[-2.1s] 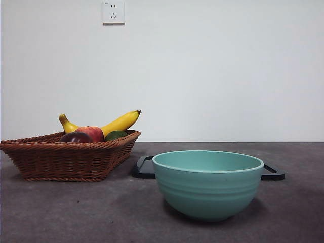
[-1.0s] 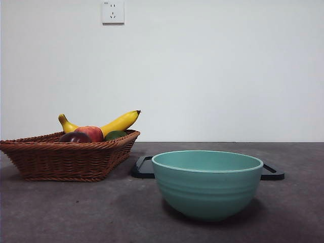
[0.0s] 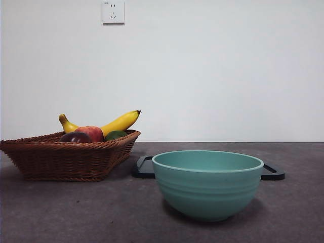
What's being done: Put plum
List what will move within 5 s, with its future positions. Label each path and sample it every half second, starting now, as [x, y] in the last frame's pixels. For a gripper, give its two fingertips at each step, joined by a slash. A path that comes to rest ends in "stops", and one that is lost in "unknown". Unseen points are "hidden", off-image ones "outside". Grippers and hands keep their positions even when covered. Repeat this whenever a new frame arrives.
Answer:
dark red plum: [75, 148] [75, 148] [75, 148] [75, 148] [75, 148] [75, 148] [78, 134] [107, 72] [173, 70] [199, 151] [205, 176]
left gripper: outside outside outside [18, 65]/[57, 42] [50, 112]/[89, 105] [57, 144]/[93, 143] [66, 135]/[92, 134] [93, 75]/[122, 68] [155, 78]/[191, 61] [179, 150]/[218, 152] [186, 174]/[223, 178]

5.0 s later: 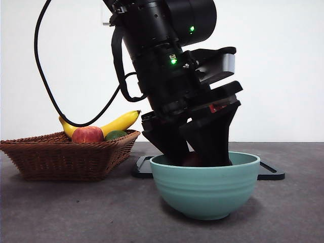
dark red plum: [205, 177] [204, 178] [206, 178] [206, 178] [206, 178] [206, 178] [206, 178] [207, 178] [208, 164] [202, 123] [203, 147]
teal ribbed bowl: [205, 184] [205, 184] [208, 185] [208, 185] [208, 185] [208, 185] [208, 185] [208, 185] [209, 170] [201, 127] [201, 151]
left gripper: [186, 175]/[223, 179] [192, 156]/[234, 157] [161, 77]/[199, 77] [73, 13]/[96, 6] [39, 44]/[50, 0] [21, 64]/[37, 0] [22, 64]/[37, 0] [22, 64]/[37, 0] [23, 63]/[39, 0] [24, 63]/[39, 0] [26, 62]/[41, 0]
right gripper: outside outside outside outside outside outside [276, 64]/[304, 95] [232, 161]/[258, 165] [236, 157]/[246, 154] [226, 116]/[234, 116] [224, 143]/[229, 143]

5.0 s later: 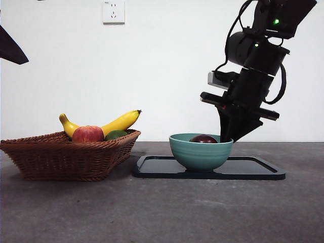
left gripper: [26, 62]/[41, 0] [27, 62]/[42, 0] [28, 62]/[43, 0] [29, 61]/[44, 0] [33, 60]/[47, 0] [80, 36]/[95, 0] [131, 55]/[155, 36] [177, 107]/[209, 94] [183, 141]/[217, 135] [185, 148]/[218, 147] [188, 147]/[217, 146]
right gripper: [224, 144]/[229, 144] [224, 117]/[237, 120] [253, 12]/[268, 19] outside outside outside outside outside outside outside outside

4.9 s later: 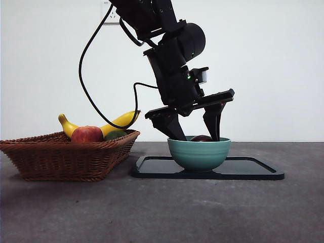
dark red plum: [202, 149] [202, 139] [177, 46] [107, 11] [76, 55] [71, 129] [75, 148] stops
left gripper: [188, 149]/[217, 148] [188, 137]/[217, 136] [165, 47]/[189, 37] [92, 8]/[119, 4] [61, 50]/[91, 46] [59, 122]/[86, 122] [64, 140]/[90, 142] [60, 129]/[92, 128] [51, 80]/[82, 68] [40, 48]/[60, 0] [38, 49]/[56, 0]

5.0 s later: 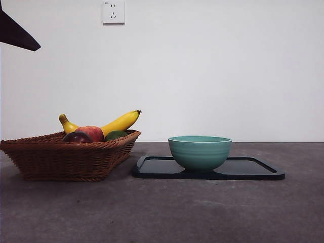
teal ribbed bowl: [200, 153] [200, 153] [200, 153] [200, 153] [202, 153] [211, 72] [220, 76] [210, 157] [205, 182] stops
left gripper: [38, 49]/[56, 0] [38, 49]/[56, 0] [38, 49]/[56, 0] [38, 49]/[56, 0] [37, 50]/[55, 0] [37, 50]/[55, 0] [33, 52]/[51, 0] stops
right gripper: outside [271, 29]/[298, 49] [226, 96]/[250, 104] [216, 140]/[238, 144] [227, 146]/[232, 147] [238, 65]/[244, 66] [251, 61]/[261, 61] [238, 144]/[249, 141] [230, 169]/[247, 166] [228, 128]/[252, 129] [232, 68]/[252, 75]

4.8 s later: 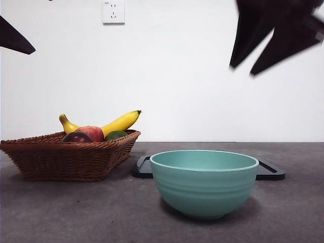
left gripper: [33, 52]/[51, 0] [33, 52]/[51, 0] [33, 52]/[50, 1] [39, 36]/[46, 18] [41, 31]/[45, 24] [41, 30]/[45, 25] [41, 30]/[45, 25] outside outside outside outside

